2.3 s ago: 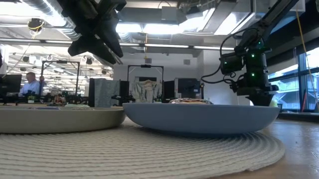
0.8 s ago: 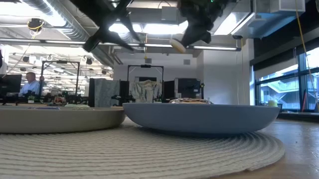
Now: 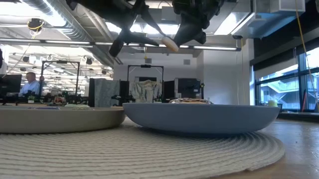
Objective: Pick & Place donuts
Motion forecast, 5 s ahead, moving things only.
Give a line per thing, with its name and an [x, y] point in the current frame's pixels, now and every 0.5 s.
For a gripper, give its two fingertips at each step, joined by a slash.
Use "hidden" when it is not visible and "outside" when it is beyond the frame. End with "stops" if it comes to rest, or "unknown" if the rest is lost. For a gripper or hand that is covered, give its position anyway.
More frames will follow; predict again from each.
small chocolate-glazed donut: [170, 44] [169, 42] [167, 46] [155, 54] [115, 73] [85, 89] [91, 94] [88, 103] [87, 106] [84, 107] [88, 109]
robot's left gripper: [159, 45]/[165, 36] [163, 39]/[167, 32] [165, 36]/[165, 36] [156, 49]/[156, 49] [99, 60]/[99, 60] [88, 80]/[88, 80] [92, 82]/[92, 82] [88, 97]/[88, 97] [86, 99]/[88, 97] [72, 104]/[77, 101] [66, 107]/[76, 102]
robot's right gripper: [174, 45]/[174, 46] [172, 44]/[172, 44] [172, 44]/[172, 45] [180, 39]/[183, 44] [190, 36]/[193, 40] [186, 34]/[190, 37] stops

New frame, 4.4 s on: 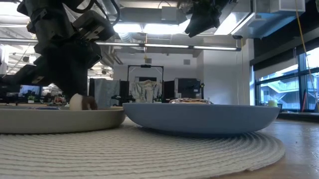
small chocolate-glazed donut: [83, 107] [87, 109] [91, 111] [95, 112] stops
pink donut with chocolate stripes: hidden hidden hidden hidden hidden hidden hidden hidden [203, 94] [205, 71] [192, 47]
blue plate: [201, 119] [206, 119] [211, 119] [215, 119] stops
beige plate: [57, 120] [60, 120] [62, 121] stops
robot's left gripper: [78, 102]/[83, 99] [67, 107]/[75, 102] [86, 86]/[96, 78] [113, 53]/[119, 45] [115, 57]/[122, 50] [116, 58]/[123, 51] stops
robot's right gripper: [186, 34]/[190, 37] [186, 34]/[190, 37] [186, 34]/[189, 37] [196, 53]/[201, 55] [203, 93]/[206, 93] [202, 99]/[209, 99] [209, 111]/[216, 110] [209, 113]/[212, 113] [205, 99]/[206, 99] [208, 73]/[208, 74] [193, 45]/[193, 48]

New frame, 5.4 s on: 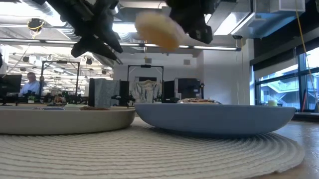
pink donut with chocolate stripes: [159, 31] [167, 66] [174, 100] stops
blue plate: [215, 119] [218, 120] [222, 120] stops
robot's left gripper: [117, 59]/[121, 53] [116, 59]/[120, 53] [116, 59]/[120, 52] [116, 59]/[120, 52] [116, 59]/[120, 52] [115, 59]/[119, 53] [117, 58]/[122, 52] [116, 59]/[124, 52] [110, 71]/[122, 64] [100, 96]/[110, 91] [99, 112]/[107, 110]
robot's right gripper: [166, 40]/[167, 43] [168, 85]/[170, 86] [179, 100]/[181, 101] [179, 99]/[182, 101] [179, 98]/[189, 102] [194, 46]/[199, 52] [208, 19]/[209, 24] [207, 33]/[207, 37] [195, 38]/[196, 42] [192, 39]/[194, 43] [193, 41]/[196, 44]

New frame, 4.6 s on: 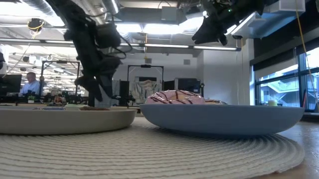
small orange-glazed donut: hidden hidden hidden [117, 87] [81, 75] [55, 85] [40, 109] [41, 111] stops
robot's left gripper: [102, 101]/[111, 97] [99, 112]/[106, 110] [101, 112]/[103, 111] [115, 89]/[116, 88] [82, 78]/[82, 76] [52, 91]/[51, 89] [51, 112]/[50, 111] [41, 113]/[40, 112] [49, 115]/[47, 111] [89, 72]/[94, 61] [120, 48]/[127, 42]
robot's right gripper: [192, 40]/[195, 43] [193, 41]/[196, 44] [193, 41]/[196, 44] [193, 41]/[195, 44] [195, 44]/[197, 48] [199, 49]/[201, 52] [199, 49]/[201, 52] [199, 49]/[201, 52] [199, 49]/[201, 52] [199, 49]/[201, 52] [187, 46]/[191, 53]

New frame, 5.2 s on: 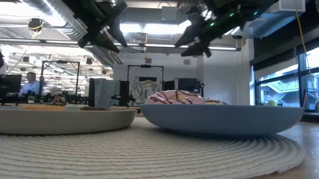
blue-glazed donut: hidden hidden hidden hidden hidden hidden [181, 70] [204, 61] [210, 64] [220, 82] [228, 93]
robot's left gripper: [120, 51]/[126, 47] [120, 59]/[126, 54] [120, 59]/[126, 55] [120, 59]/[126, 55] [120, 59]/[126, 55] [120, 59]/[126, 55] [120, 59]/[125, 55] [120, 58]/[125, 55] [119, 60]/[124, 56] stops
robot's right gripper: [174, 48]/[181, 56] [159, 86]/[167, 91] [155, 105]/[163, 108] [158, 111]/[163, 112] [163, 112]/[163, 112] [164, 94]/[165, 94] [184, 69]/[184, 69] [202, 57]/[202, 57] [213, 71]/[213, 72] [219, 81]/[219, 81] [225, 88]/[225, 88]

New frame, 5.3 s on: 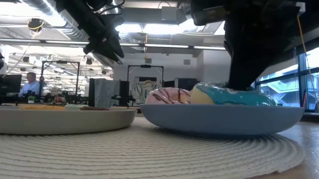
pale green donut: [77, 107] [77, 107] [77, 107] [77, 107] [77, 107] [77, 107] [77, 107] [77, 107] [77, 107] [77, 107] [102, 89]
robot's left gripper: [118, 60]/[123, 57] [118, 60]/[123, 57] [118, 60]/[123, 57] [119, 60]/[123, 57] [103, 62]/[108, 60] [85, 68]/[91, 66] [79, 77]/[87, 77] [65, 98]/[73, 100] [66, 109]/[74, 111] [69, 110]/[72, 110] [98, 90]/[98, 90]
robot's right gripper: [230, 101]/[230, 100] [238, 103]/[237, 102] [240, 102]/[238, 100] [243, 80]/[241, 80] [197, 26]/[197, 30] [178, 42]/[178, 47] [174, 36]/[177, 42] [176, 41]/[179, 46] stops

